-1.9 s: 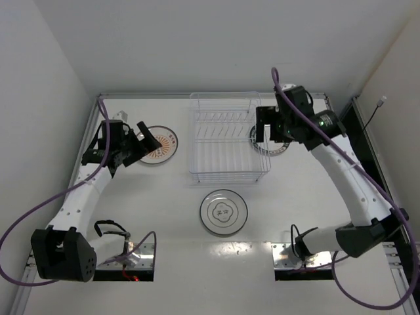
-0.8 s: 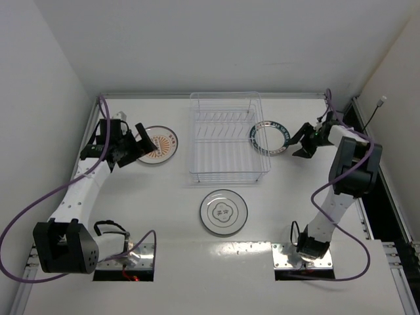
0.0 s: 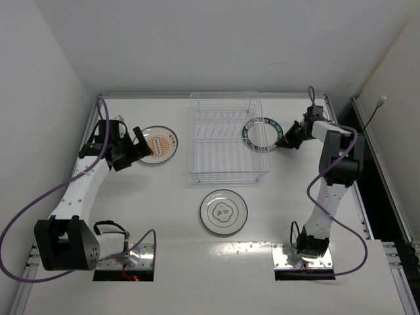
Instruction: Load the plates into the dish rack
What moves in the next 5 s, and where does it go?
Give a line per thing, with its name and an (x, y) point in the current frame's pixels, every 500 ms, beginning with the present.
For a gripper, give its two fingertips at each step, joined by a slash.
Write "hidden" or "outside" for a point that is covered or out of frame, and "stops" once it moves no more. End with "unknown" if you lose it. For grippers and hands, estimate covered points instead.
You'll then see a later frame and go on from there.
plate with dark green rim: (262, 135) (280, 132) (273, 112) (259, 113) (252, 119) stops
plate with orange sunburst: (156, 144) (156, 144) (156, 144) (156, 144) (156, 144) (156, 144) (156, 144) (156, 144) (153, 132) (181, 132) (210, 138)
robot's left gripper: (133, 163)/(152, 153) (133, 161)/(153, 151) (133, 161)/(152, 150) (131, 161)/(151, 150) (130, 161)/(150, 151) (126, 170)/(145, 158) (137, 176)/(146, 161) (142, 159)/(144, 156) (139, 147)/(139, 147) (158, 139)/(158, 139) (191, 146)/(191, 146)
robot's right gripper: (277, 145)/(277, 145) (303, 132)/(303, 132) (293, 101)/(293, 101) (272, 112)/(272, 112) (257, 114)/(257, 114) (245, 107)/(265, 105) (259, 112)/(283, 113) (266, 123)/(290, 124) (261, 126)/(285, 127) (229, 129)/(244, 131) (228, 133)/(228, 133)

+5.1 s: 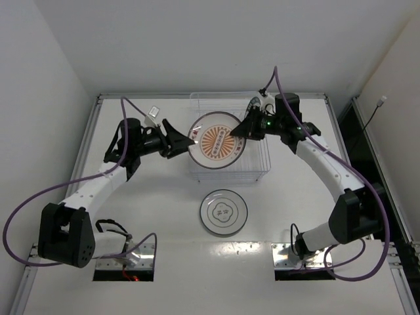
plate with orange sunburst: (217, 140) (246, 103) (253, 107) (249, 114) stops
white plate with black outlines: (224, 212) (224, 212) (224, 212) (224, 212) (224, 212) (224, 212) (233, 211) (224, 204) (206, 211) (211, 203) (205, 208)
robot's left gripper: (190, 147)/(194, 142) (165, 141)/(179, 132) (161, 149)/(176, 140) (163, 151)/(177, 142) (174, 197)/(185, 183) (196, 206)/(207, 195) (213, 209)/(213, 209) (221, 172)/(221, 172) (203, 163)/(203, 163) (195, 203)/(197, 202) (189, 218)/(200, 209)
robot's right gripper: (232, 133)/(232, 133) (266, 94)/(267, 94) (265, 101)/(265, 101) (248, 107)/(249, 107) (237, 106)/(259, 104) (263, 109)/(290, 111) (279, 111)/(308, 115) (262, 134)/(288, 134) (244, 149)/(264, 148) (239, 164)/(253, 163) (240, 167)/(254, 165)

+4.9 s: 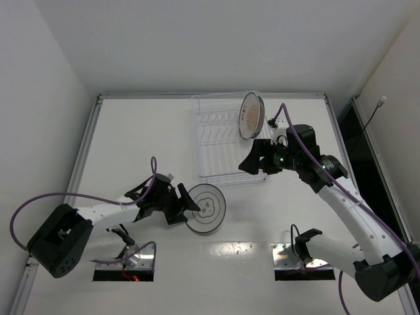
white plate with black outlines: (205, 208) (203, 207) (203, 207) (203, 207) (207, 206) (210, 201) (213, 197) (216, 189) (219, 185) (222, 182) (223, 179)
robot's left gripper: (189, 218)/(200, 210) (188, 215)/(200, 206) (180, 208)/(193, 199) (183, 219)/(193, 209) (189, 217)/(189, 217) (189, 195)/(189, 195) (191, 191)/(191, 191) (192, 185)/(192, 185) (196, 179)/(196, 179) (198, 175)/(198, 175) (199, 173)/(199, 173)
robot's right gripper: (240, 167)/(254, 165) (240, 167)/(254, 166) (239, 167)/(253, 166) (240, 167)/(254, 166) (243, 166)/(257, 165) (239, 170)/(251, 170) (237, 172)/(247, 173) (238, 184)/(247, 186) (236, 180)/(241, 182) (237, 180)/(240, 182) (244, 171)/(250, 173)

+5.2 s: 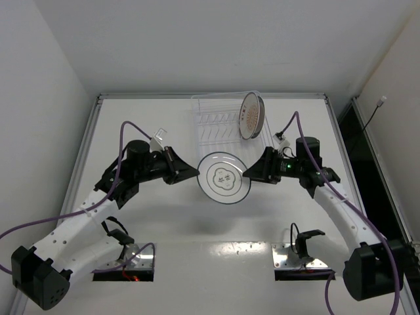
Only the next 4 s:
white plate with black outlines: (224, 178) (232, 162) (240, 131) (248, 101) (249, 110) (249, 110) (247, 110) (243, 117) (242, 117)
robot's left gripper: (199, 172)/(199, 172) (207, 174)/(207, 174) (196, 170)/(210, 163) (181, 177)/(198, 170) (177, 178)/(195, 171) (177, 179)/(194, 171) (176, 179)/(193, 171) (175, 179)/(192, 171) (173, 171)/(193, 164)
robot's right gripper: (244, 175)/(249, 177) (245, 170)/(245, 170) (255, 123)/(255, 123) (258, 92)/(258, 92) (255, 101)/(255, 101) (254, 99)/(254, 99) (251, 96)/(251, 96) (244, 112)/(245, 112) (230, 92)/(255, 89)

